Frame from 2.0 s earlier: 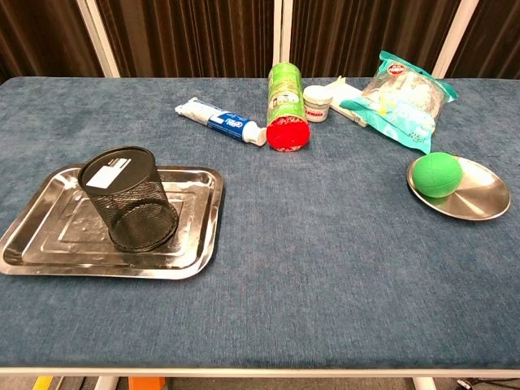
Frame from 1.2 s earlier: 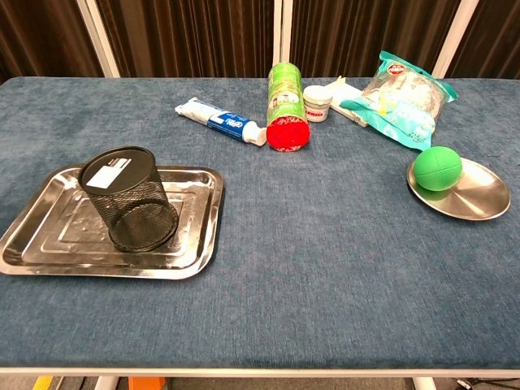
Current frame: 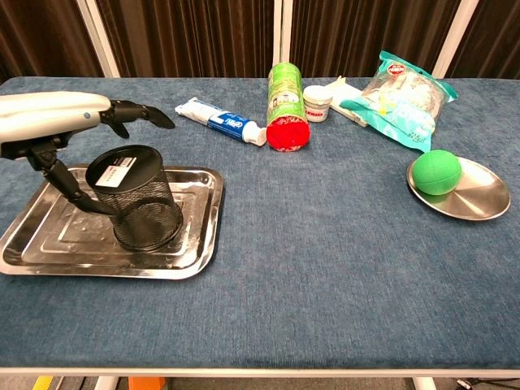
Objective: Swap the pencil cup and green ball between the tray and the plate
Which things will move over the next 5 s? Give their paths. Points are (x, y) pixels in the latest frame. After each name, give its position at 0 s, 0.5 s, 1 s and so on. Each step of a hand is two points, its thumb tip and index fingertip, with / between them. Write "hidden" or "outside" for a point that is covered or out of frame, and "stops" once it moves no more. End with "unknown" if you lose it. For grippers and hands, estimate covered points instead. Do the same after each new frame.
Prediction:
black mesh pencil cup: (136, 197) (138, 195) (184, 157) (267, 145) (291, 146) (300, 153) stops
left robot hand: (116, 213)/(173, 127) (127, 211)/(171, 155) (174, 173)/(215, 117) (260, 158)/(302, 108) (286, 160)/(325, 114) (280, 155)/(325, 101) (232, 128)/(279, 62) outside outside outside outside
right robot hand: outside outside outside outside outside outside outside outside outside (461, 197)/(424, 121) (448, 198)/(414, 139)

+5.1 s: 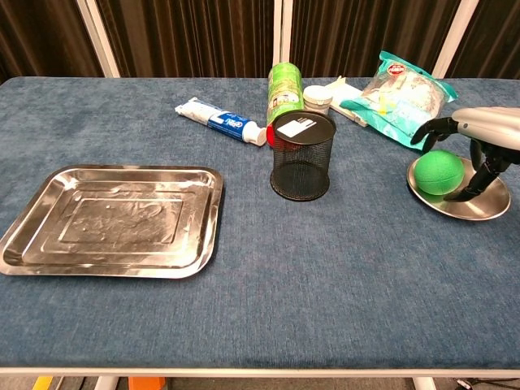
green ball: (439, 172) (437, 176) (434, 161) (374, 172) (311, 212) (310, 227) stops
right robot hand: (445, 198)/(412, 143) (440, 198)/(416, 162) (436, 186)/(412, 146) (381, 199)/(352, 153) (319, 239)/(289, 192) (319, 255)/(286, 212) (348, 221)/(300, 157) (394, 158)/(341, 71) (345, 163)/(286, 71) (306, 175)/(249, 102) (309, 169)/(273, 124)

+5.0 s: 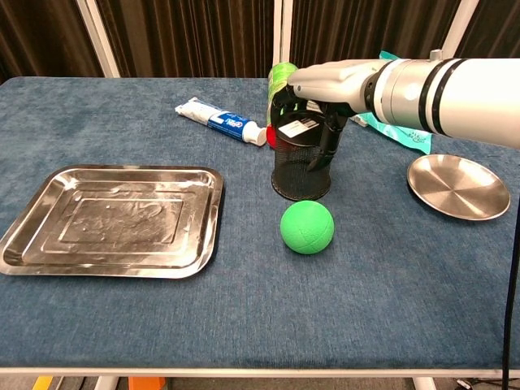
black mesh pencil cup: (303, 155) (340, 112) (451, 137) (477, 160) (468, 161) stops
left robot hand: outside outside outside outside outside outside (203, 275)/(279, 194) (266, 258)/(342, 188) (289, 269)/(360, 217) (299, 264)/(347, 234) (309, 263)/(341, 243)
right robot hand: (309, 169)/(273, 124) (347, 124)/(314, 76) (460, 153)/(427, 102) (486, 177)/(451, 121) (481, 177)/(444, 113) outside outside outside outside outside outside

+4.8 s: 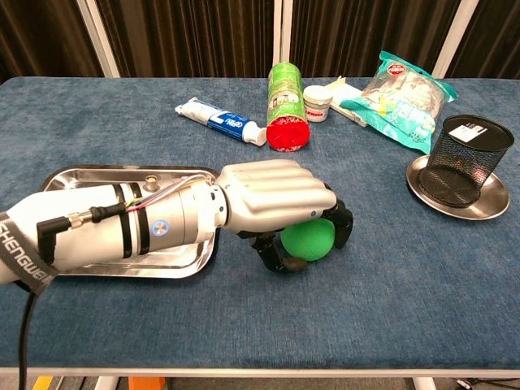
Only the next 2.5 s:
green ball: (307, 234) (311, 227) (175, 149) (105, 185) (120, 190) (115, 206)
left robot hand: (305, 265)/(339, 246) (315, 259)/(344, 239) (180, 177)/(207, 154) (113, 212)/(139, 181) (114, 216)/(154, 157) outside

